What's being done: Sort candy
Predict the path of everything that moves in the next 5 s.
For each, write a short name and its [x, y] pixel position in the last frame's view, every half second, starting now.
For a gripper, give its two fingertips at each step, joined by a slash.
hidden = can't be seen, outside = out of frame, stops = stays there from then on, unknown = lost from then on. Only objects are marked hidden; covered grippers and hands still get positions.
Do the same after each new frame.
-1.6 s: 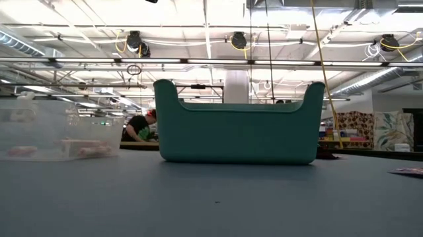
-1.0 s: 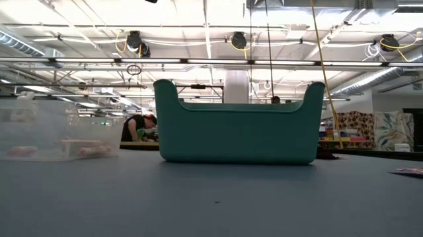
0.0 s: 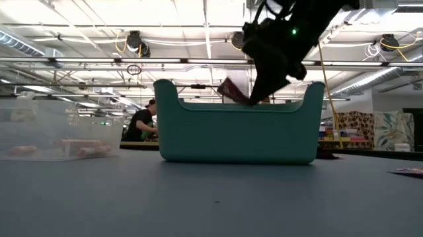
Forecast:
purple Skittles packet: [412, 172] [412, 172] [412, 172] [412, 172] [412, 172] [412, 172] [412, 172] hidden hidden [411, 2] hidden
robot's right gripper: [252, 103]/[252, 103] [253, 130]/[254, 129] [252, 116]/[256, 115] [317, 4]/[313, 13] outside outside outside outside outside outside outside

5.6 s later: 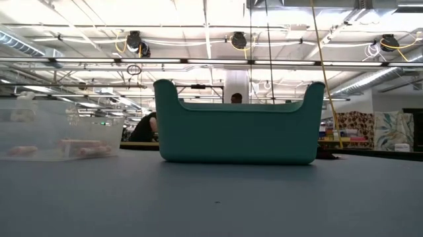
purple Skittles packet: hidden hidden hidden hidden hidden hidden hidden [272, 1] [265, 54] [259, 98] [259, 103]
robot's right gripper: outside outside outside outside outside outside outside [273, 2]/[273, 2] [264, 68]/[265, 68] [272, 108]/[272, 108] [271, 112]/[271, 112]

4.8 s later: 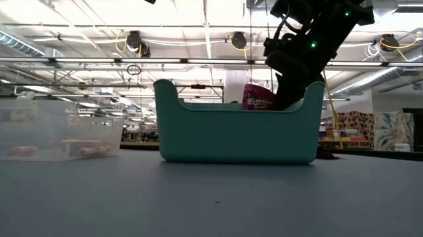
robot's right gripper: [273, 113]/[273, 113] [271, 113]/[272, 113] [270, 71]/[273, 75] [312, 71]/[317, 71] [329, 110]/[334, 107] [328, 131]/[332, 127] [327, 144]/[333, 142] [324, 150]/[329, 146] [324, 154]/[329, 151] [330, 161]/[331, 161] [339, 147]/[339, 147]

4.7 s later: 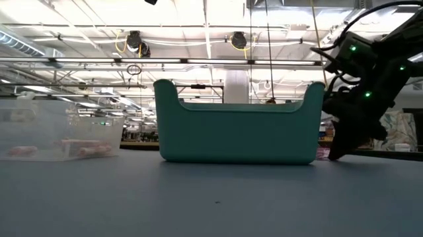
purple Skittles packet: [322, 154] [325, 156] [324, 156] [323, 156] [323, 155] [323, 155] [323, 156] [323, 155] [332, 154] [333, 117] [335, 79]
robot's right gripper: [332, 161]/[333, 161] [340, 145]/[341, 145] [335, 152]/[342, 150] [336, 160]/[338, 158] [347, 162]/[347, 161] [329, 145]/[330, 140] [324, 157]/[326, 149] [325, 159]/[326, 158] [332, 151]/[332, 151] [340, 119]/[340, 119] [340, 68]/[340, 68]

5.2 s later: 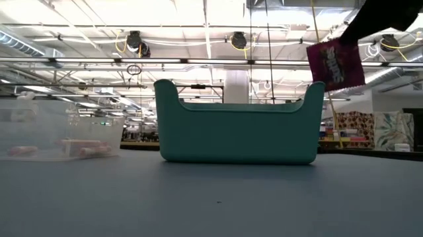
purple Skittles packet: [336, 65] [355, 59] [374, 54] [368, 29] [343, 7] [333, 2] hidden [302, 9] [281, 31] [262, 76] [254, 120]
robot's right gripper: [340, 47]/[340, 47] [380, 75]/[380, 75] [401, 74]/[401, 74] outside outside outside outside outside outside [263, 61]/[263, 61] [249, 87]/[251, 87]

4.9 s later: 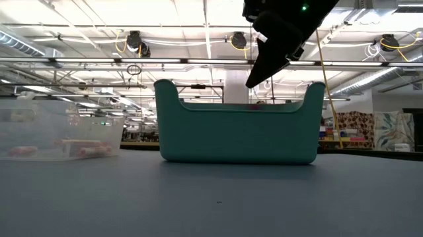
robot's left gripper: outside outside outside outside [189, 19]/[190, 13] [163, 33]/[162, 31] [137, 39]/[136, 39] [118, 57]/[118, 57] [118, 54]/[117, 54] [110, 47]/[110, 47] [110, 46]/[110, 46]
robot's right gripper: [250, 86]/[251, 86] [266, 48]/[264, 49] outside/[324, 1] [343, 21]/[343, 21] [345, 26]/[345, 26] [348, 53]/[348, 53] [352, 59]/[352, 59] [355, 62]/[355, 62] [356, 53]/[356, 53] [358, 43]/[358, 43] [362, 35]/[362, 35]

